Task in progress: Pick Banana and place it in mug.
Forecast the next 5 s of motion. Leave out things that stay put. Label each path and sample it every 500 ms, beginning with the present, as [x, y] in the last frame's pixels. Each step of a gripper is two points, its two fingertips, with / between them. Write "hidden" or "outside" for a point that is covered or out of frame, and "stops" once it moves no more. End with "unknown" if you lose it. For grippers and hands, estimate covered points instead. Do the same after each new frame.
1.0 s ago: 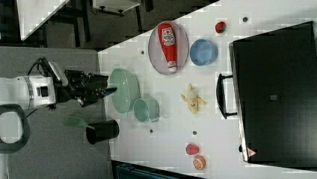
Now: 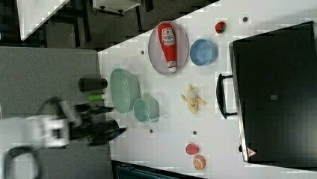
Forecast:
plush peeled banana: [193, 100] [193, 100] [192, 99] [192, 98] [191, 96] [179, 95] [161, 93] [136, 101] [126, 105] [126, 108] [126, 110]
black robot gripper: [114, 108]/[127, 129] [152, 105]/[165, 120] [173, 104]/[185, 114] [179, 103]/[190, 110] [186, 103]/[195, 106] [176, 102]/[184, 105] [159, 101]/[167, 104] [133, 110]/[143, 115] [123, 114]/[133, 119] [123, 115]/[131, 120] [122, 116]/[129, 120]

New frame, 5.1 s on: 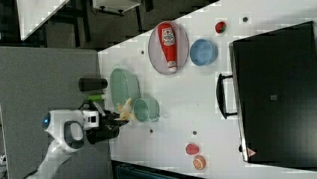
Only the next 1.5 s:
plush peeled banana: [126, 111] [132, 110] [138, 109] [144, 109]
black robot gripper: [122, 116]/[129, 121] [124, 112]/[132, 120] [126, 109]/[135, 120] [128, 106]/[138, 120]

